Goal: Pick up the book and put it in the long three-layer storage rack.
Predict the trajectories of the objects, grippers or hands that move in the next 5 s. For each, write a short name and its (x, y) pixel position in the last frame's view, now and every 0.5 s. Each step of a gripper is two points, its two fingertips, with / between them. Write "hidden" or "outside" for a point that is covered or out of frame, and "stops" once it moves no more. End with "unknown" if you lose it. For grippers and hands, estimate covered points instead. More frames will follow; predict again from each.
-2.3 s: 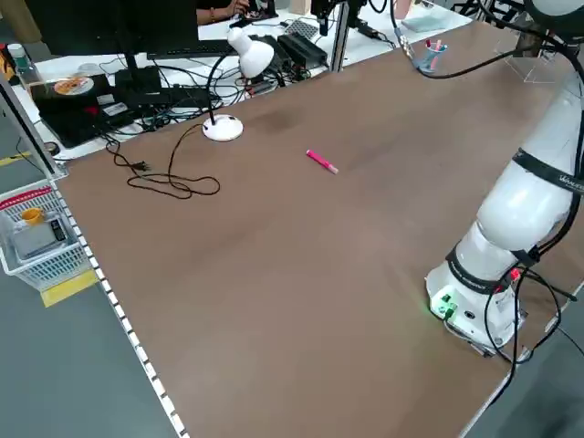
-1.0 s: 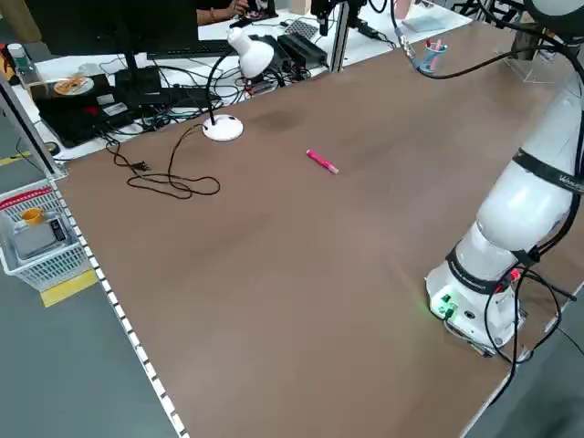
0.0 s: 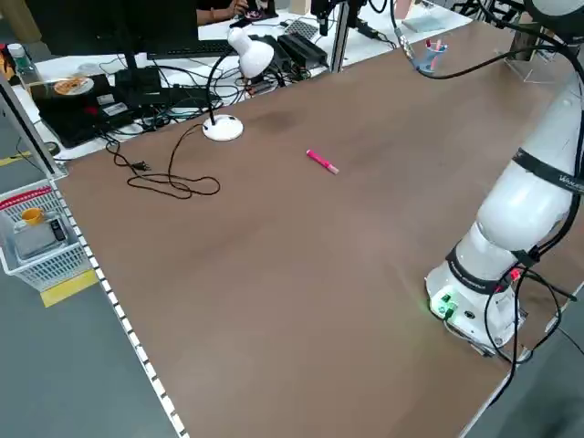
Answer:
black robot gripper: (324, 36)/(352, 27) (324, 36)/(352, 27) (324, 36)/(352, 27) (324, 36)/(352, 27) (324, 36)/(352, 27) (324, 36)/(352, 27) (323, 33)/(352, 25) (322, 28)/(352, 21) (322, 23)/(351, 16) (321, 18)/(351, 10) (321, 15)/(350, 7)

